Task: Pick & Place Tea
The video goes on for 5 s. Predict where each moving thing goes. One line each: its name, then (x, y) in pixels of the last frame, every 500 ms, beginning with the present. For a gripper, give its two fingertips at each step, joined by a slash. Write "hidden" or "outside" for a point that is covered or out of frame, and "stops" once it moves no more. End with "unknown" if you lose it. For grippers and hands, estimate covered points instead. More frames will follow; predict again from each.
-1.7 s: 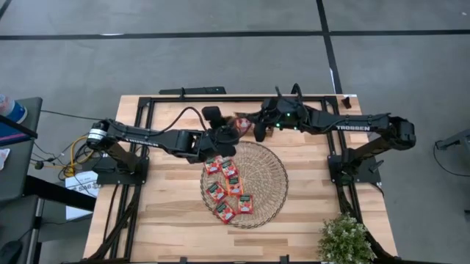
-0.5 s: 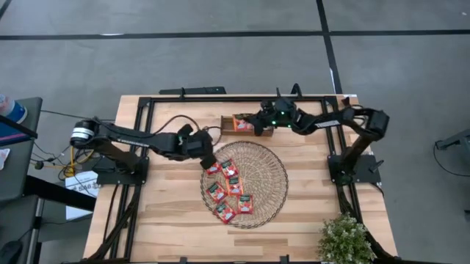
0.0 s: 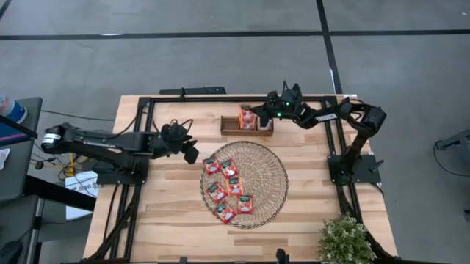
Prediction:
robot's left gripper: (193, 137)/(198, 140) (192, 137)/(196, 141) (192, 137)/(196, 141) (192, 138)/(196, 142) (192, 138)/(196, 142) (192, 138)/(196, 142) (192, 138)/(196, 142) (192, 141)/(196, 145) (189, 142)/(193, 146) (188, 143)/(191, 147) (183, 143)/(187, 148)
robot's right gripper: (248, 110)/(248, 110) (249, 113)/(249, 113) (247, 114)/(247, 114) (247, 114)/(247, 114) (247, 118)/(248, 116) (248, 120)/(250, 117) (253, 110)/(255, 108) (260, 152)/(260, 149) (250, 170)/(249, 167) (240, 177)/(238, 173) (238, 187)/(236, 177)

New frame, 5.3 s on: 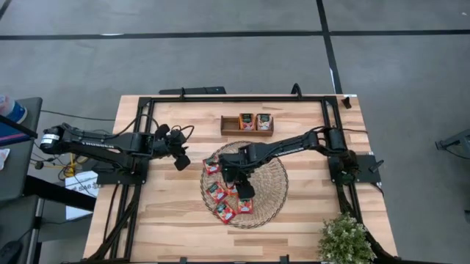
orange tea packet: (234, 186) (234, 186) (234, 186) (235, 186) (235, 186) (236, 186) (237, 184) hidden hidden hidden (245, 119)
robot's right gripper: (238, 189)/(235, 180) (238, 188)/(236, 180) (235, 184)/(234, 177) (236, 184)/(235, 178) (235, 183)/(235, 179) (235, 181)/(235, 181) (238, 179)/(238, 179) (237, 162)/(237, 162) (244, 131)/(244, 131) (250, 114)/(250, 114) (245, 115)/(245, 115)

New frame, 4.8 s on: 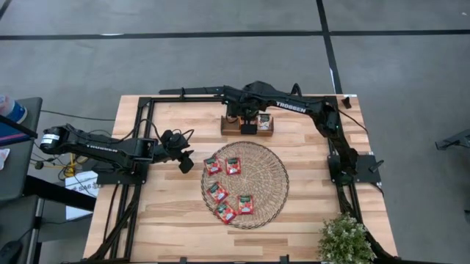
robot's left gripper: (191, 146)/(194, 151) (191, 146)/(194, 151) (191, 146)/(194, 151) (191, 146)/(194, 151) (191, 146)/(194, 151) (191, 146)/(194, 151) (191, 146)/(194, 151) (193, 146)/(196, 150) (194, 149)/(197, 154) (194, 152)/(196, 156) (196, 156)/(198, 161)
robot's right gripper: (247, 115)/(247, 115) (245, 114)/(245, 114) (245, 116)/(245, 116) (247, 115)/(247, 115) (249, 120)/(249, 120) (248, 122)/(248, 122) (246, 123)/(246, 123) (246, 126)/(246, 121) (251, 128)/(251, 120) (261, 157)/(259, 149) (282, 149)/(282, 143)

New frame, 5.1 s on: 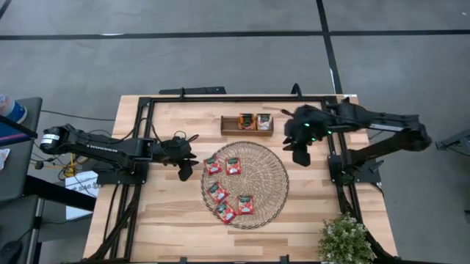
robot's left gripper: (198, 157)/(199, 162) (208, 151)/(210, 156) (214, 155)/(217, 160) (212, 156)/(215, 161) (212, 155)/(215, 161) (212, 154)/(218, 168) (212, 155)/(218, 168) (209, 151)/(215, 164) (208, 151)/(213, 164) stops
robot's right gripper: (284, 149)/(284, 144) (285, 156)/(285, 152) (293, 152)/(293, 148) (302, 150)/(302, 146) stops

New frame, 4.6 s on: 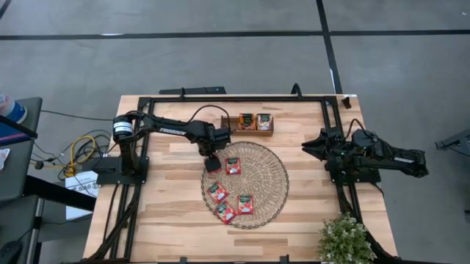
red tea packet: (213, 166) (213, 165) (212, 164) (212, 162) (213, 158) (217, 144) (224, 126) (230, 115) stops
robot's left gripper: (208, 152)/(212, 163) (209, 155)/(211, 160) (207, 155)/(208, 158) (208, 156)/(208, 156) (207, 153)/(207, 153) (210, 137)/(210, 137) (227, 108)/(227, 108) (229, 105)/(229, 105) (230, 109)/(230, 109) stops

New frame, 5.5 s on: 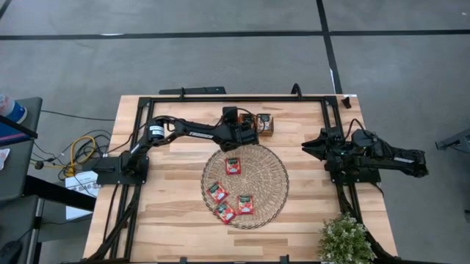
robot's left gripper: (231, 115)/(231, 115) (230, 115)/(230, 115) (229, 110)/(228, 114) (224, 97)/(224, 102) (231, 137)/(234, 143) (233, 154)/(235, 160) (232, 155)/(233, 161) (233, 155)/(234, 160) (235, 153)/(235, 159) (232, 154)/(233, 162) (233, 153)/(233, 163)

